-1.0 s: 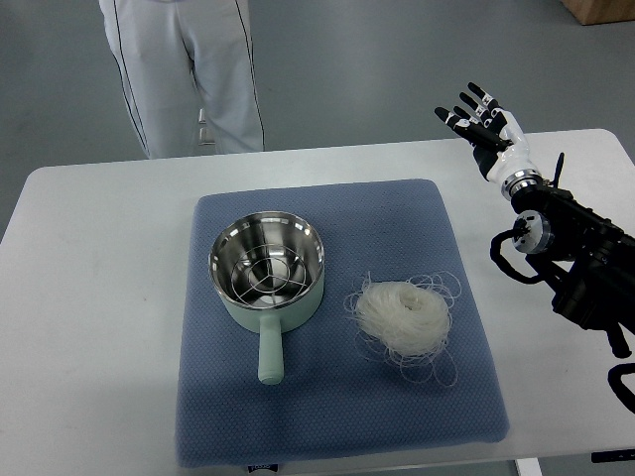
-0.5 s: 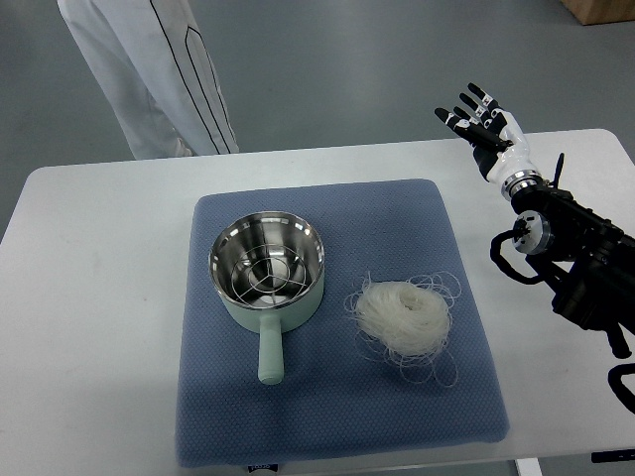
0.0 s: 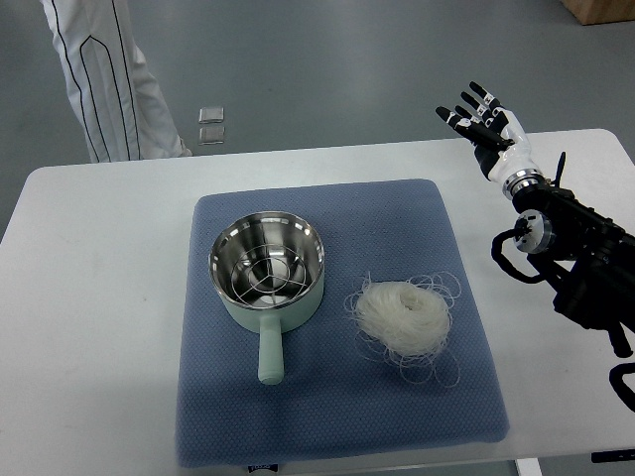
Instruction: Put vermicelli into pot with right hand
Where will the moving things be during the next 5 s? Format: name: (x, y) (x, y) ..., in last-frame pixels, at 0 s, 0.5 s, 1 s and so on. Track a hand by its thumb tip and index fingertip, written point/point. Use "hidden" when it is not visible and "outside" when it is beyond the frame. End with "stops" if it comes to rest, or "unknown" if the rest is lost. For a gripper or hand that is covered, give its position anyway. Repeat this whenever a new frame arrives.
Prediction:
white vermicelli bundle: (403, 316) (403, 316) (403, 316) (403, 316) (403, 316) (402, 317) (401, 317) (399, 317) (398, 319) (394, 298) (392, 265)
right robot hand: (438, 110)/(456, 108) (438, 106)/(456, 104) (440, 135)/(457, 122) (429, 225)/(403, 168) (439, 309)/(394, 243) (435, 337)/(390, 271) (425, 348)/(383, 283) (414, 345)/(375, 287) (414, 337)/(375, 298) (404, 307)/(373, 272) (400, 268)/(375, 234)

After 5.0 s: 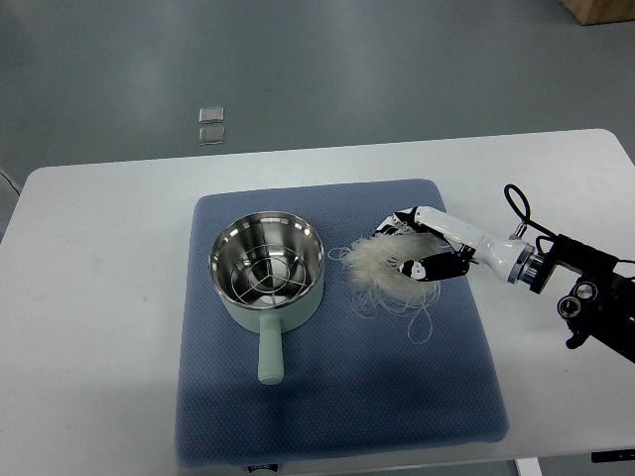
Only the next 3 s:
white vermicelli bundle: (392, 265) (346, 229) (301, 194) (272, 239) (274, 267) stops
right robot hand: (400, 268)/(375, 234) (357, 232)/(331, 195) (315, 196)/(286, 157) (282, 235)/(251, 192) (276, 239)/(253, 170) (317, 168)/(327, 121) (376, 140)/(394, 131)

